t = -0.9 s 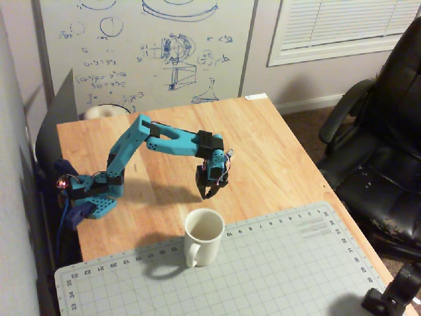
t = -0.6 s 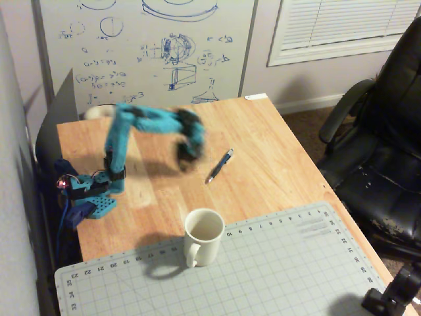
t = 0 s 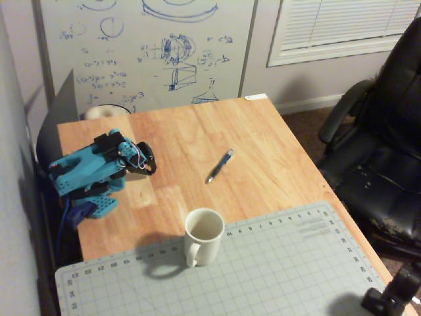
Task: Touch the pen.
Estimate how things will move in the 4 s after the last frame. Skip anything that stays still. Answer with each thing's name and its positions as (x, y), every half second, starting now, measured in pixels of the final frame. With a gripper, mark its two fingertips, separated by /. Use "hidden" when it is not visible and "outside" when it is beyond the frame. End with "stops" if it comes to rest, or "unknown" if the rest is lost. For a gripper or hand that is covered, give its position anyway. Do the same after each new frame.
black robot gripper: (149, 175)/(152, 174) (149, 176)/(151, 174) (154, 162)/(156, 160) (173, 145)/(175, 143) (191, 145)/(193, 142) (208, 155)/(211, 153) (221, 162)/(224, 160) (217, 166)/(220, 164) (217, 167)/(220, 165)

